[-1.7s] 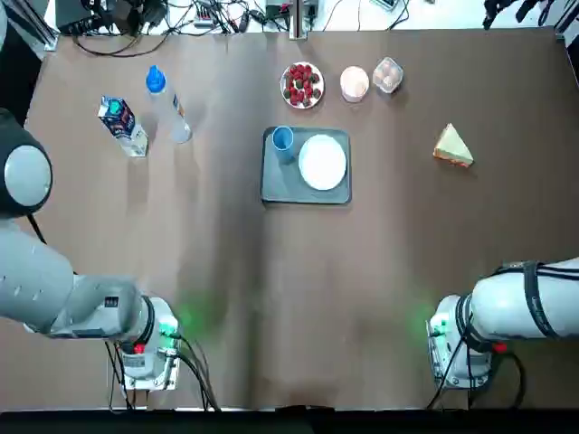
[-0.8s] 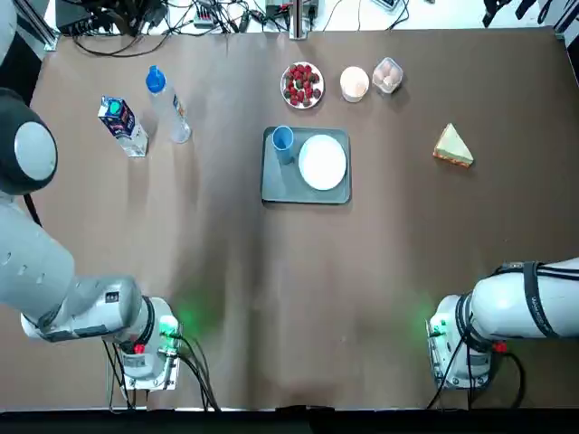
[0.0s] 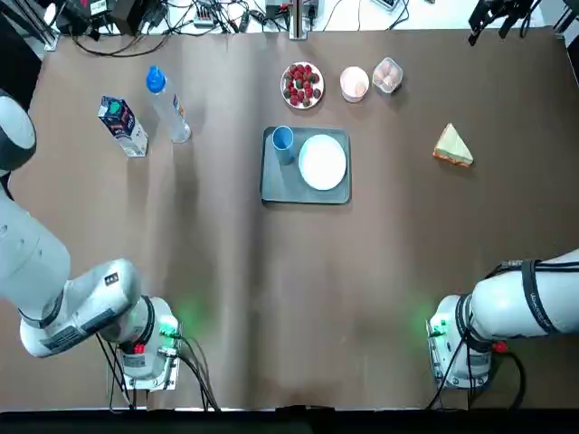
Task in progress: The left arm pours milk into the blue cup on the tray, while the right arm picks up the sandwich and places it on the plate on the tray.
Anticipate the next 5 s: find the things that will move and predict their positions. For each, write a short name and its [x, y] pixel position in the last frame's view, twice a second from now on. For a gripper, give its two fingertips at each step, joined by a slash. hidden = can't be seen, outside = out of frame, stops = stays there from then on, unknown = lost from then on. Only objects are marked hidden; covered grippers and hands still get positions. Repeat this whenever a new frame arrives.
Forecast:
triangular sandwich: [452, 148] [452, 148] [452, 148] [452, 148] [452, 148] [452, 150] [451, 150] [449, 151] [442, 138] [397, 129] [350, 137]
left gripper: [94, 40]/[112, 21] [79, 66]/[79, 41] [82, 94]/[84, 68] [87, 123]/[91, 95] [98, 140]/[101, 110] [106, 144]/[109, 114] [111, 143]/[113, 115] [114, 142]/[117, 116] [118, 141]/[121, 116] [123, 137]/[124, 117] [124, 128]/[125, 111]
right gripper: [471, 44]/[502, 37] [464, 81]/[490, 79] [454, 103]/[479, 102] [445, 123]/[467, 123] [443, 134]/[463, 134] [442, 141]/[461, 140] [443, 142]/[457, 142] [444, 143]/[453, 142] [439, 129]/[445, 129] [396, 118]/[402, 119] [350, 126]/[355, 127]

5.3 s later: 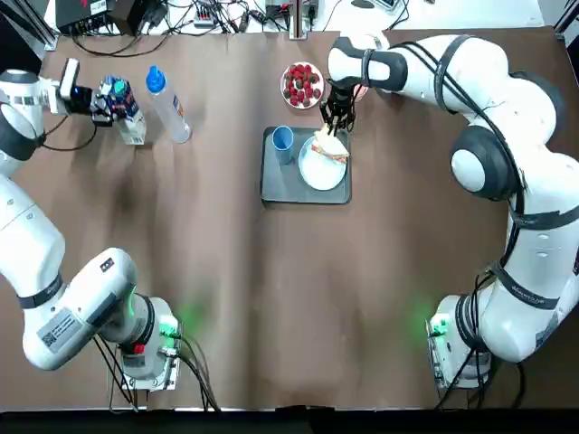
blue and white milk carton: [124, 111] [112, 76] [123, 59] [164, 63] [203, 77] [235, 97] [245, 104] [254, 108] [255, 110] [252, 109] [247, 104]
triangular sandwich: [329, 146] [326, 154] stops
left gripper: [122, 120]/[125, 103] [107, 83]/[114, 67] [118, 65]/[127, 49] [163, 70]/[170, 53] [206, 86]/[212, 68] [240, 111]/[245, 91] [253, 120]/[258, 98] [263, 126]/[268, 104] [263, 130]/[269, 108] [260, 129]/[266, 107] [254, 121]/[260, 99]
right gripper: [328, 135]/[334, 136] [324, 142]/[332, 143] [334, 128]/[349, 131] [367, 87]/[388, 91] [414, 47]/[440, 51] [465, 18]/[496, 21] [477, 9]/[512, 11] [474, 14]/[510, 15] [476, 17]/[511, 18] [478, 16]/[514, 17] [482, 11]/[519, 13]

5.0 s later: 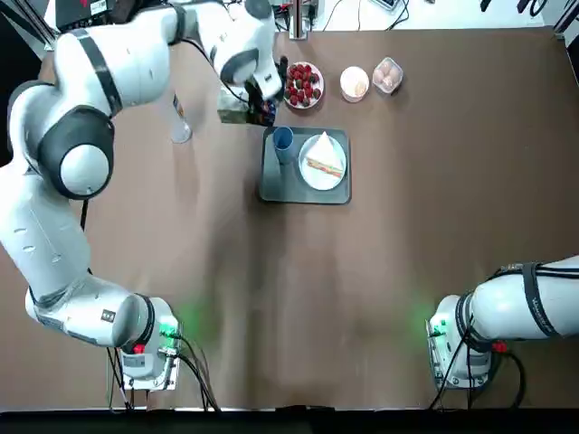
blue and white milk carton: [247, 104] [210, 67] [155, 56] [123, 56] [99, 66] [93, 96] [104, 121] [109, 133] [115, 137] stops
left gripper: [254, 121]/[260, 99] [213, 76]/[220, 56] [151, 62]/[165, 48] [112, 59]/[128, 46] [87, 73]/[102, 57] [83, 105]/[94, 88] [97, 131]/[104, 113] [104, 143]/[110, 125] [110, 147]/[115, 127] [110, 147]/[114, 126] [99, 141]/[103, 115]
right gripper: [482, 11]/[519, 13] [482, 13]/[519, 14] [481, 15]/[518, 16] [480, 16]/[518, 17] [480, 16]/[517, 17] [479, 18]/[516, 19] [477, 19]/[514, 19] stops

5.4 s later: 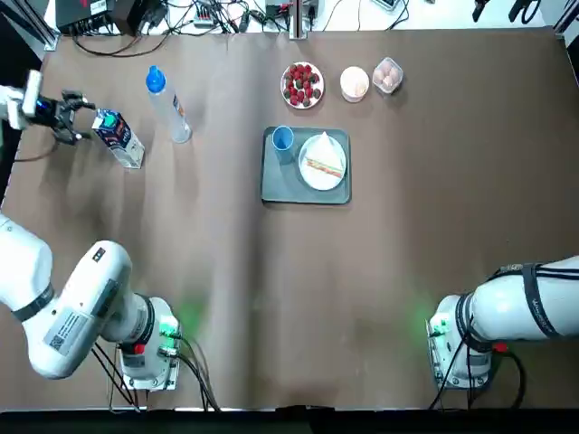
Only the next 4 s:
left gripper: [90, 137]/[95, 107] [66, 75]/[77, 44] [126, 49]/[146, 28] [147, 33]/[174, 32] [149, 27]/[179, 32] [142, 30]/[171, 28] [138, 32]/[169, 26] [123, 32]/[155, 25] [117, 32]/[151, 27]

